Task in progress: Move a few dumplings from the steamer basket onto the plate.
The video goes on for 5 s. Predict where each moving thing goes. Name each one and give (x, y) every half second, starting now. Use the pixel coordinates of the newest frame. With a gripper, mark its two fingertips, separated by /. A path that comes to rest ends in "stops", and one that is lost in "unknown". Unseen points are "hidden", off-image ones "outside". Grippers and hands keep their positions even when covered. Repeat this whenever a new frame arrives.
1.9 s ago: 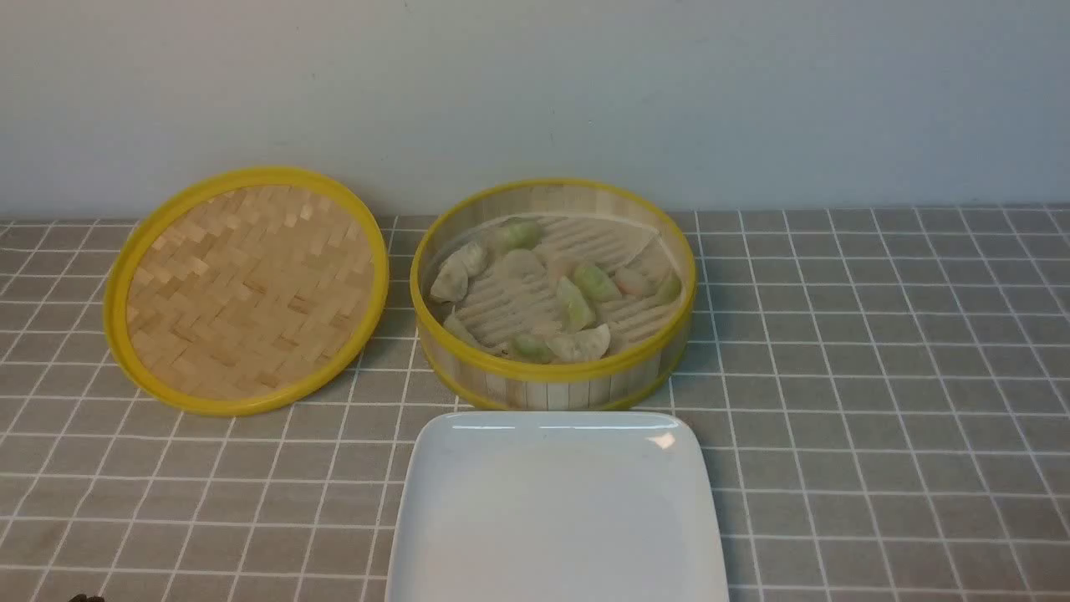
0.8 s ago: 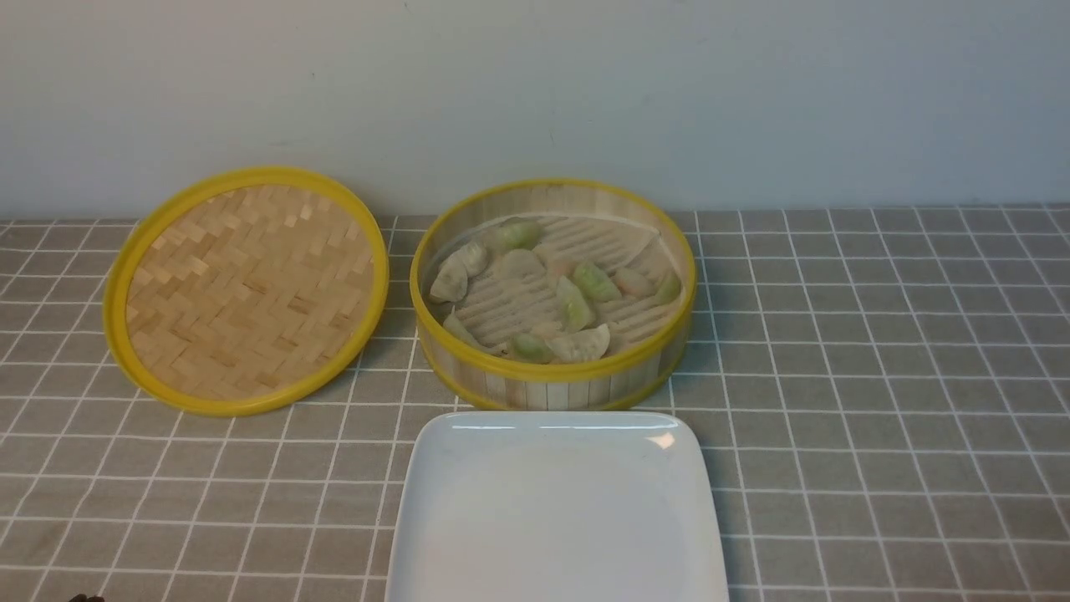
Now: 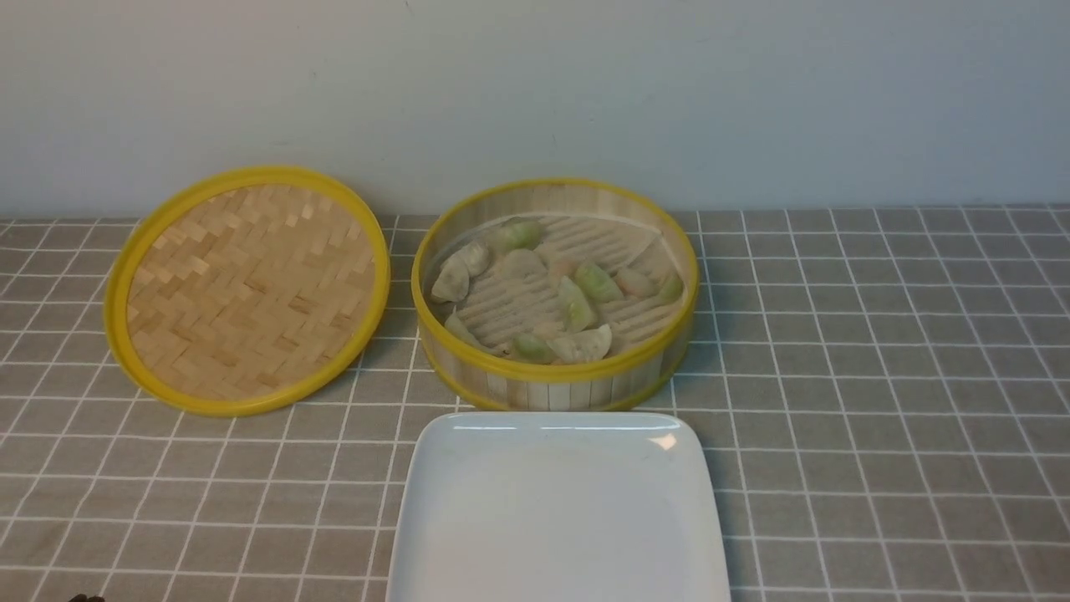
pale green dumpling: (573, 304) (573, 304) (573, 304) (573, 304) (573, 304) (579, 310) (612, 223) (607, 300) (590, 423) (573, 547) (573, 547)
robot's right gripper: outside (1052, 284)/(1052, 284) (764, 225)/(765, 225) (592, 286)/(600, 283) (553, 314)/(596, 300) (564, 322)/(592, 311) (590, 206)/(624, 193) (580, 485)/(616, 470) (524, 463)/(591, 430) (543, 302)/(608, 277) (558, 363)/(613, 343)

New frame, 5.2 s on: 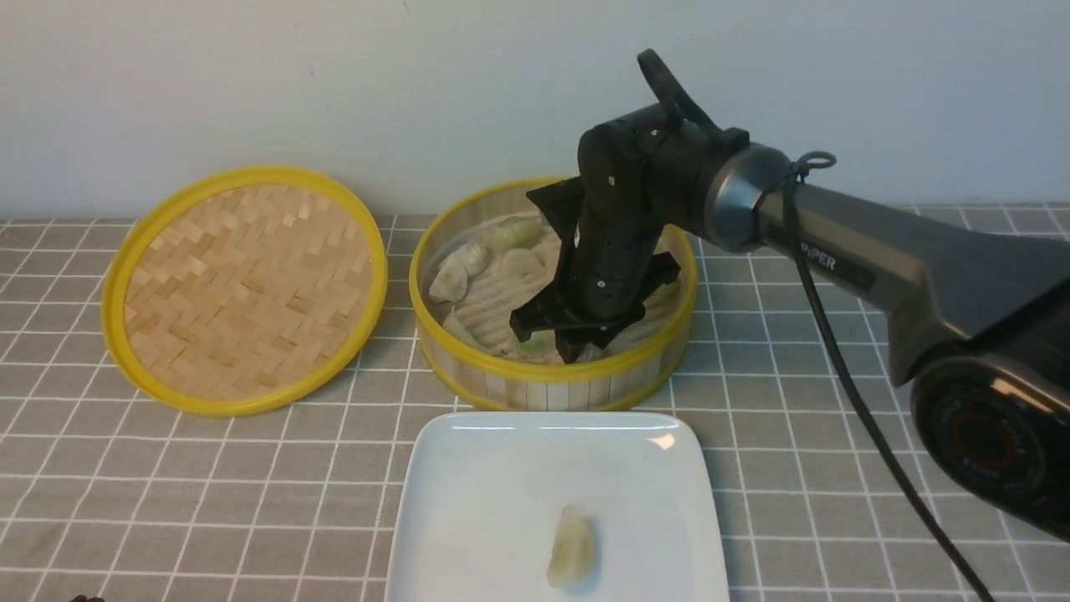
white dumpling: (582, 350) (545, 252) (538, 508) (533, 533) stops
green dumpling: (532, 348) (530, 341) hidden hidden hidden hidden (575, 261) (610, 321) (604, 494) (594, 512) (594, 512)
robot's right gripper: (571, 348)/(593, 340) (526, 242)/(554, 236) (515, 501)/(542, 487) (474, 410)/(533, 378) (508, 318)/(562, 286) (515, 347)/(545, 332) (555, 254)/(574, 246) (595, 334)/(616, 325) (580, 475)/(626, 458) (613, 278)/(616, 277) outside

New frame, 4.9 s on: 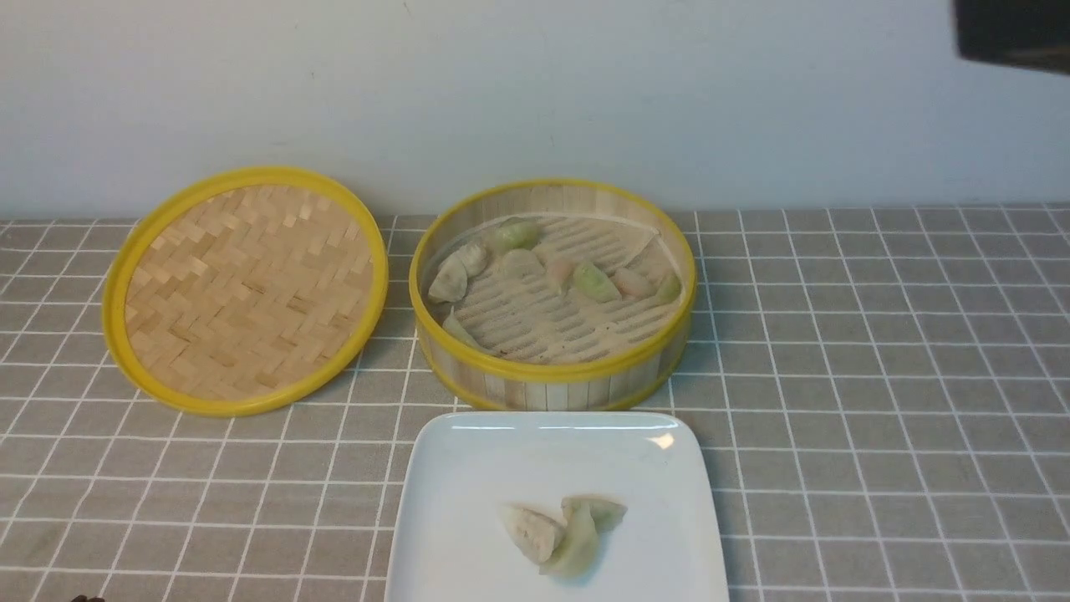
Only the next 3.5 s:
robot's right gripper: (969, 12)/(969, 12) outside outside outside outside outside stops

